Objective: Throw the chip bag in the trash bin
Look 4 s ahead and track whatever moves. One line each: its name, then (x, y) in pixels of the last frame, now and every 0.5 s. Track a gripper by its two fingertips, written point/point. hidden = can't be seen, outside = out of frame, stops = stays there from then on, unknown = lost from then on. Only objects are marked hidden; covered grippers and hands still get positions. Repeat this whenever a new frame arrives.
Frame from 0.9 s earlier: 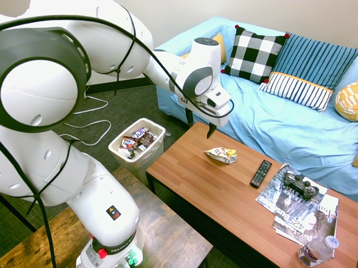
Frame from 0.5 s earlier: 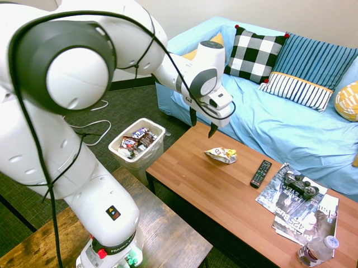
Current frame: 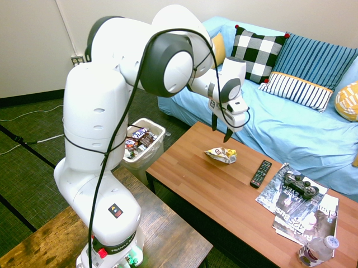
crumpled yellow and white chip bag: (222, 155) (222, 155) (222, 155) (222, 156) (222, 149) (221, 139) (205, 130) (167, 120) (138, 113)
gripper: (225, 140)/(215, 129) (226, 151)/(218, 141) (229, 159)/(221, 149) (228, 162)/(220, 152) (227, 160)/(222, 152) (227, 153)/(225, 149) (205, 120)/(205, 120) (160, 109)/(160, 109) (134, 113)/(134, 113)

